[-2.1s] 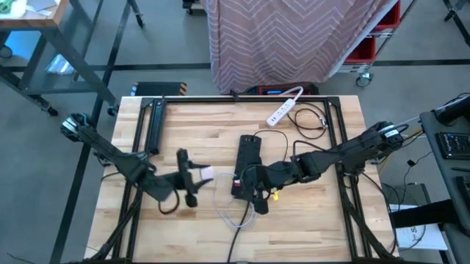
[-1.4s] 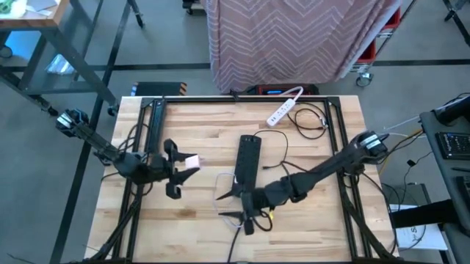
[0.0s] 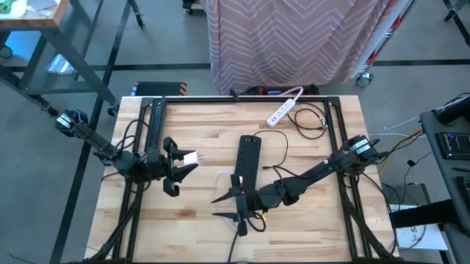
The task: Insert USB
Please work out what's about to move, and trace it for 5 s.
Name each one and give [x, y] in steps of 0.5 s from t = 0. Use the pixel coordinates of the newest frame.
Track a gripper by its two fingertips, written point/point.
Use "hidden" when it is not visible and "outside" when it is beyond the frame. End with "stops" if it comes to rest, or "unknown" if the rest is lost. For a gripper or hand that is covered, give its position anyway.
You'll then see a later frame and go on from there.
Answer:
white USB charger: [192, 158] [195, 164] [198, 169] [201, 175] [206, 171] [209, 175] [212, 181] [219, 186] [231, 190] [244, 194] [244, 192]
robot's left gripper: [196, 154]/[197, 164] [196, 154]/[197, 164] [196, 163]/[195, 173] [207, 171]/[206, 181] [212, 167]/[212, 178] [212, 163]/[212, 177] [211, 176]/[207, 192] [210, 188]/[204, 202] [210, 188]/[204, 203] [215, 189]/[210, 204] [225, 184]/[221, 198]
robot's right gripper: [213, 213]/[211, 203] [211, 208]/[211, 198] [210, 190]/[209, 182] [206, 182]/[203, 174] [204, 175]/[203, 171] [203, 174]/[203, 169] [204, 183]/[205, 176] [216, 194]/[217, 187] [233, 200]/[234, 194] [240, 198]/[242, 192] [242, 193]/[243, 188]

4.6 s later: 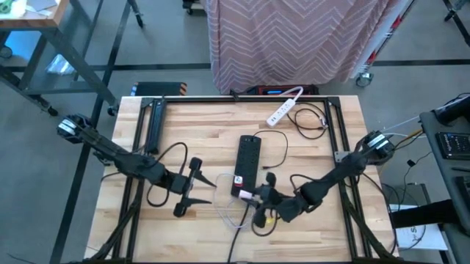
robot's left gripper: [217, 188]/[212, 203] [227, 185]/[224, 199] [233, 185]/[230, 199] [239, 188]/[237, 200] [242, 190]/[240, 202] [252, 196]/[249, 206] [251, 194]/[248, 208] [251, 195]/[248, 208] [251, 195]/[248, 208] [249, 194]/[246, 208] [245, 191]/[242, 205]

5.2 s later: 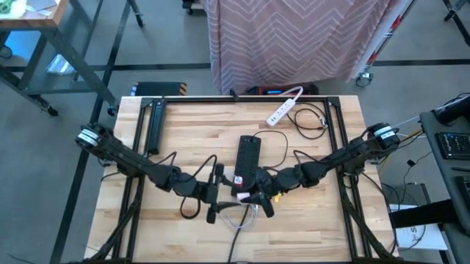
white USB charger: [243, 197] [251, 202] [265, 214] [275, 215] [279, 203] [282, 199] [285, 198] hidden hidden hidden [297, 201]
robot's left gripper: [243, 189]/[241, 204] [240, 189]/[238, 201] [239, 190]/[238, 200] [239, 191]/[238, 200] [238, 192]/[237, 200] [238, 192]/[237, 199] [238, 192]/[237, 199] [238, 193]/[237, 199] [238, 192]/[237, 199] [231, 189]/[230, 195] [223, 186]/[222, 191]
robot's right gripper: [241, 200]/[240, 195] [248, 206]/[247, 201] [266, 220]/[266, 214] [273, 222]/[273, 217] [277, 207]/[278, 202] [279, 200]/[280, 195] [284, 201]/[286, 196] [285, 203]/[288, 194] [284, 201]/[288, 191] [269, 195]/[273, 183] [247, 157]/[251, 147]

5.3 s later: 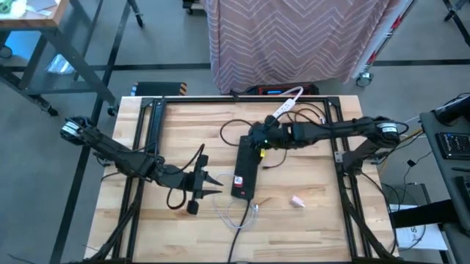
robot's right gripper: [247, 143]/[252, 135] [243, 145]/[247, 137] [256, 174]/[259, 165] [270, 193]/[276, 179] [275, 195]/[281, 183] [278, 203]/[285, 187] [281, 207]/[288, 190] [288, 204]/[295, 188] [295, 204]/[301, 190] [292, 206]/[297, 196] [294, 202]/[297, 198]

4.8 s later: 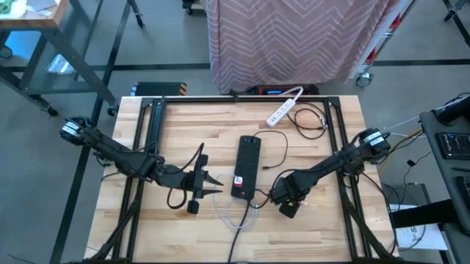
white USB charger: [300, 199] [293, 203] [283, 203] hidden hidden [248, 221] [248, 219] [242, 203] [238, 193] [235, 185] [233, 183]
robot's left gripper: [223, 186]/[222, 191] [223, 186]/[222, 191] [223, 185]/[222, 192] [223, 185]/[222, 192] [226, 185]/[225, 190] [231, 189]/[229, 196] [226, 187]/[223, 199] [225, 179]/[225, 191] stops
robot's right gripper: [295, 203]/[298, 197] [287, 205]/[289, 201] [274, 201]/[275, 196] [260, 216]/[260, 210] [245, 224]/[244, 218] [245, 224]/[244, 218] [243, 222]/[242, 216] [236, 203]/[236, 197] [234, 198]/[234, 191] [230, 188]/[231, 181] [227, 185]/[228, 178]

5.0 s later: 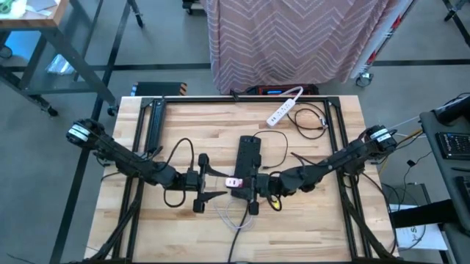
white USB charger: [233, 183] [237, 176] [248, 160] [253, 148] [256, 147] [261, 146] [266, 145] [261, 158] [254, 170] [250, 171] [250, 167]
robot's left gripper: [229, 177]/[228, 192] [227, 174]/[227, 189] [227, 175]/[227, 190] [227, 176]/[227, 190] [227, 176]/[227, 190] [227, 176]/[227, 190] [227, 173]/[227, 187] [234, 166]/[236, 181] [250, 164]/[252, 180] [252, 165]/[254, 177] [252, 164]/[253, 170]
robot's right gripper: [227, 185]/[228, 178] [232, 181]/[233, 174] [244, 160]/[245, 154] [249, 154]/[249, 148] [253, 157]/[252, 152] [259, 148]/[257, 143] [265, 145]/[263, 141] [257, 161]/[255, 156] [252, 175]/[249, 169] [247, 174]/[246, 169] [246, 173]/[245, 167]

